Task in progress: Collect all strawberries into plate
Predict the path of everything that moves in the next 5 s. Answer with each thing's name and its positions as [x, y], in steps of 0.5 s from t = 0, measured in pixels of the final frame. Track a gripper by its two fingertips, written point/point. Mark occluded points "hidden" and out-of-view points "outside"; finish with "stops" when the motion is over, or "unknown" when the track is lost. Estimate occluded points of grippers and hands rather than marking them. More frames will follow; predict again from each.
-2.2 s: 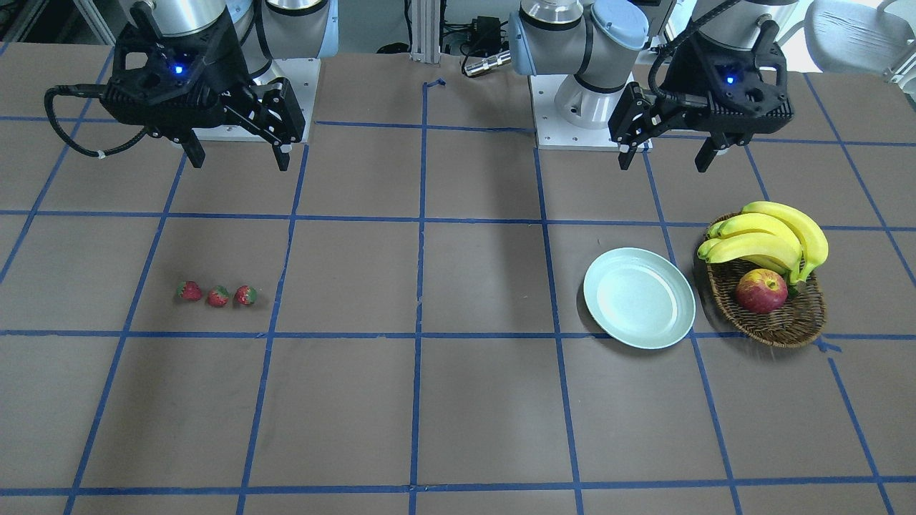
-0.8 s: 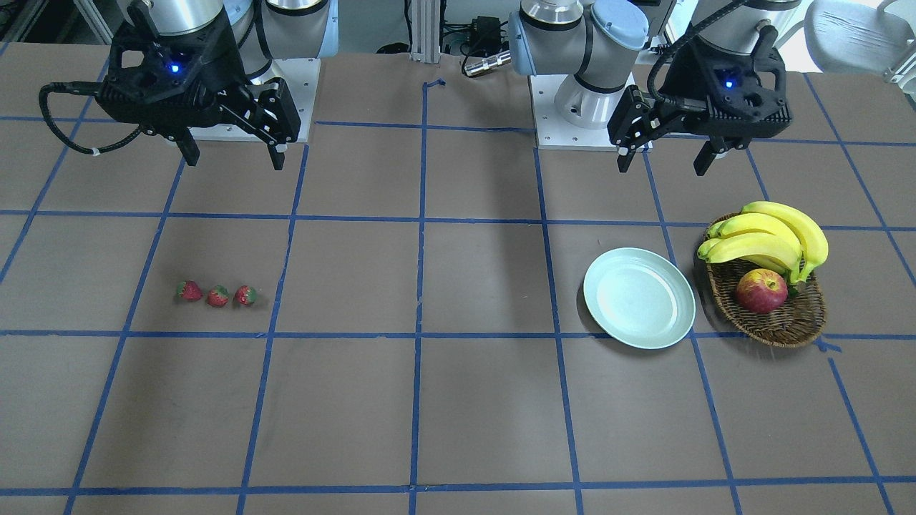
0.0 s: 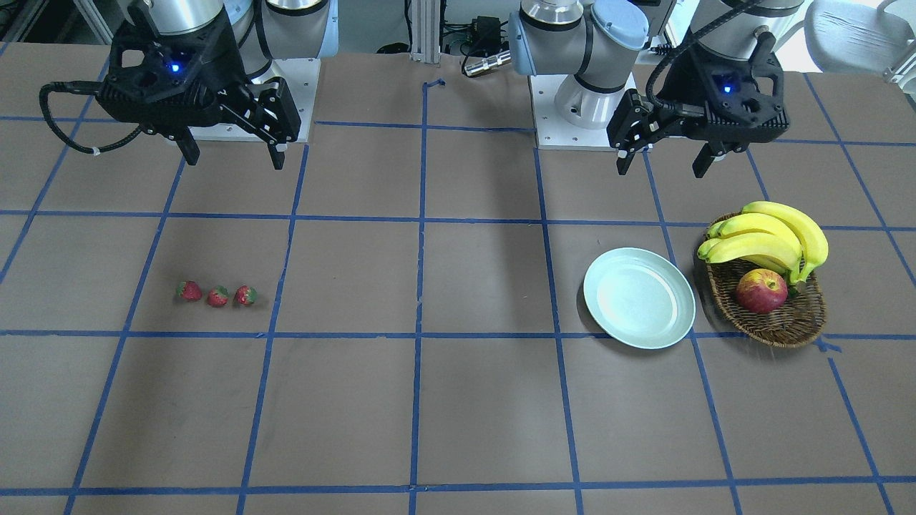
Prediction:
red strawberry: [246, 296] [246, 296] [246, 296] [246, 296] [246, 296] [246, 296] [246, 296] [246, 296] [246, 296] [262, 297] [288, 299]
robot's right gripper: [278, 164]/[200, 161] [278, 164]/[200, 161] [278, 165]/[201, 161] [279, 173]/[203, 171] [263, 220]/[196, 219] [251, 264]/[195, 262] [270, 274]/[217, 289] [274, 267]/[239, 306] [263, 269]/[251, 314] [251, 274]/[245, 317] [257, 293]/[255, 309]

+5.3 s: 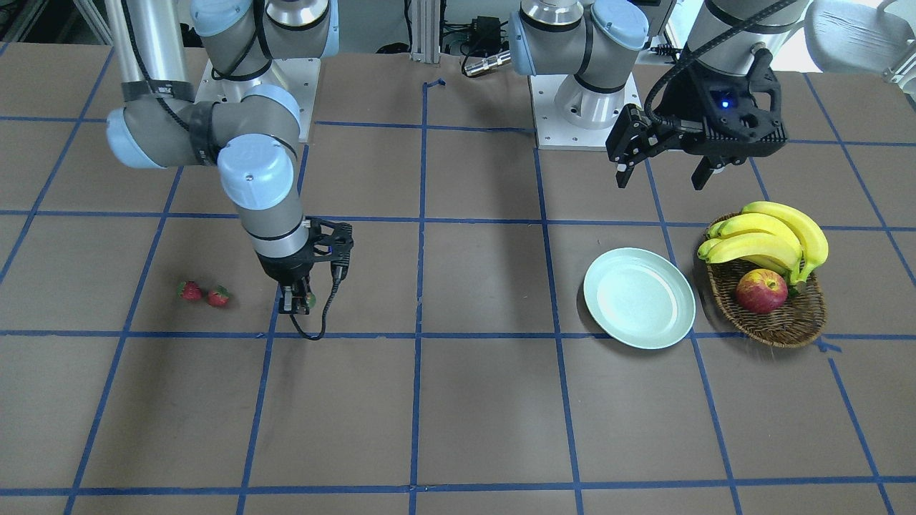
red strawberry: [305, 300] [365, 304] [425, 307] [438, 309] [437, 310] [437, 310] [437, 310] [437, 310] [437, 310] [455, 310] [507, 312]
red strawberry: [218, 298] [218, 298] [218, 298] hidden hidden hidden [218, 298] [218, 298] [243, 295] [308, 283] [392, 261]
robot's left gripper: [692, 185]/[623, 183] [693, 184]/[624, 183] [694, 185]/[625, 183] [693, 186]/[624, 184] [677, 193]/[612, 197] [579, 225]/[521, 239] [492, 262]/[447, 288] [467, 282]/[432, 313] [451, 297]/[427, 318] [444, 307]/[430, 317] [506, 310]/[491, 317]
robot's right gripper: [309, 295]/[306, 311] [406, 295]/[405, 311] [445, 297]/[443, 313] [396, 278]/[381, 323] [275, 280]/[259, 330] [211, 281]/[204, 330] [224, 279]/[219, 323] [223, 289]/[220, 316] [232, 294]/[230, 309] [311, 280]/[305, 294] [395, 255]/[385, 267]

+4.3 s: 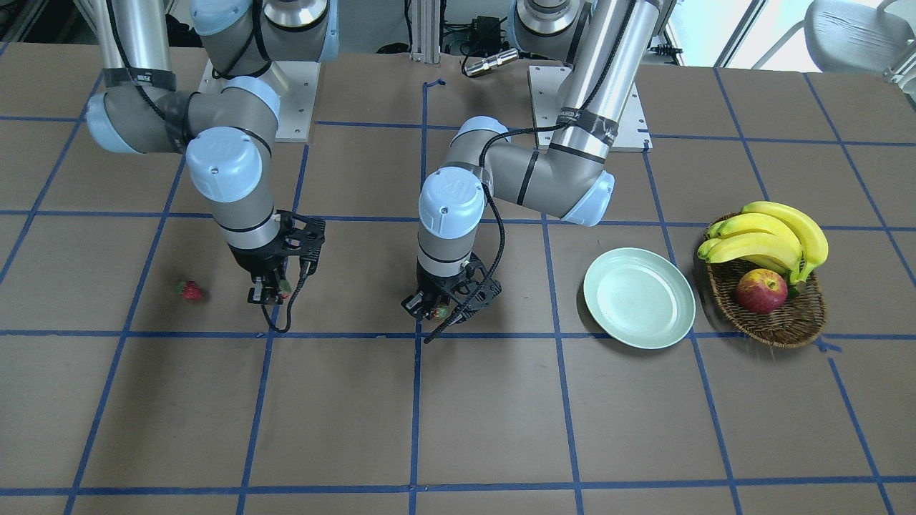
red strawberry: [438, 309] [490, 311] [552, 307] [620, 299] [650, 294] [654, 288] [658, 283] [660, 280] [660, 280] [660, 280] hidden
red strawberry: [281, 290] [364, 268] [420, 267] [456, 281] [492, 296] [492, 296] [492, 296] [492, 296] [492, 296] [496, 296] [576, 304]
red strawberry: [189, 292] [189, 292] [189, 292] [189, 292] [189, 292] [189, 292] [189, 292] [190, 292] [192, 292] [195, 292] [232, 286]
robot's left gripper: [443, 303]/[427, 316] [480, 313]/[466, 321] [573, 303]/[557, 308] [645, 294]/[629, 295] [658, 294]/[635, 295] [660, 294]/[612, 297] [566, 282]/[518, 292] [515, 280]/[472, 289] [509, 292]/[471, 295] [498, 296]/[481, 297] [563, 316]/[545, 316]
robot's right gripper: [281, 286]/[277, 302] [367, 262]/[359, 274] [449, 261]/[438, 273] [479, 274]/[466, 287] [432, 272]/[398, 307] [320, 271]/[287, 312] [226, 275]/[186, 316] [215, 274]/[167, 303] [213, 275]/[167, 296] [205, 281]/[180, 292] [201, 282]/[183, 289]

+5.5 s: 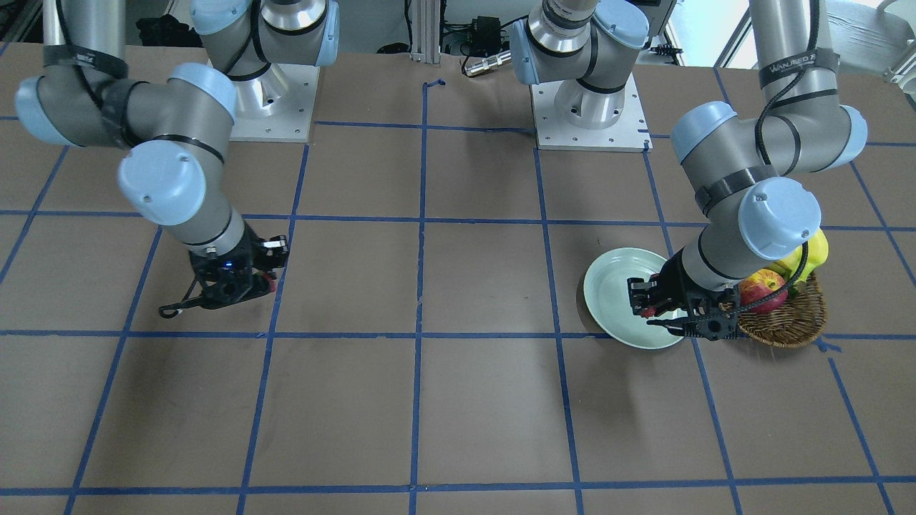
red strawberry: [648, 310] [641, 305] [645, 312] [651, 320] [657, 329] stops
red strawberry: [266, 282] [403, 251] [432, 248] [446, 248] [461, 249] hidden hidden hidden hidden hidden hidden
robot's left gripper: [649, 312]/[632, 311] [649, 304]/[631, 303] [672, 306]/[626, 304] [679, 309]/[632, 307] [652, 307]/[606, 304] [534, 272]/[489, 273] [497, 257]/[458, 260] [488, 252]/[450, 253] [479, 255]/[453, 255] [473, 257]/[458, 258] [472, 257]/[457, 257]
robot's right gripper: [270, 274]/[251, 280] [412, 246]/[395, 251] [473, 237]/[458, 244] [474, 241]/[447, 252] [431, 243]/[383, 258] [333, 198]/[271, 207] [303, 152]/[227, 159] [257, 158]/[175, 154] [247, 166]/[169, 156] [250, 176]/[172, 170] [251, 179]/[170, 177]

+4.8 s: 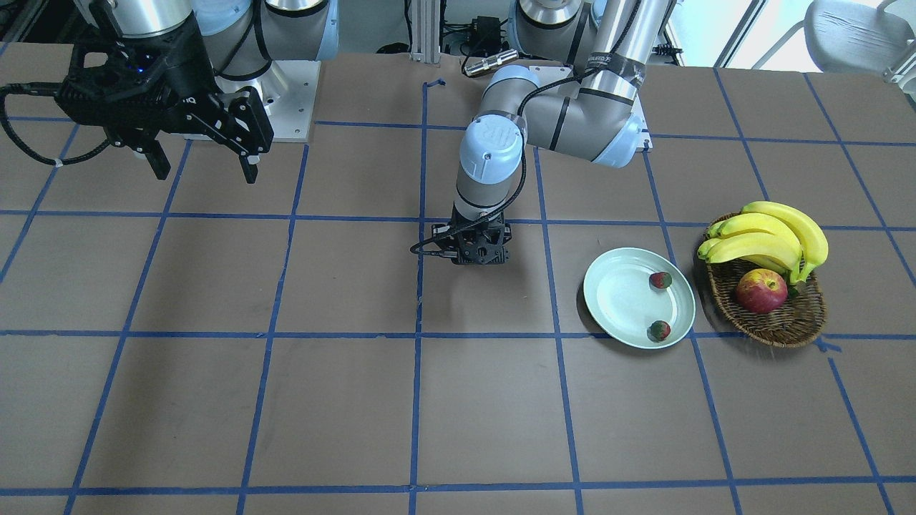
robot's left gripper: [472, 257]/[458, 258] [472, 257]/[457, 257] [474, 257]/[459, 257] [485, 260]/[469, 259] [576, 276]/[559, 274] [664, 291]/[647, 289] [660, 304]/[643, 301] [683, 287]/[635, 281] [660, 227]/[604, 224] [639, 182]/[576, 181] [648, 179]/[581, 178]

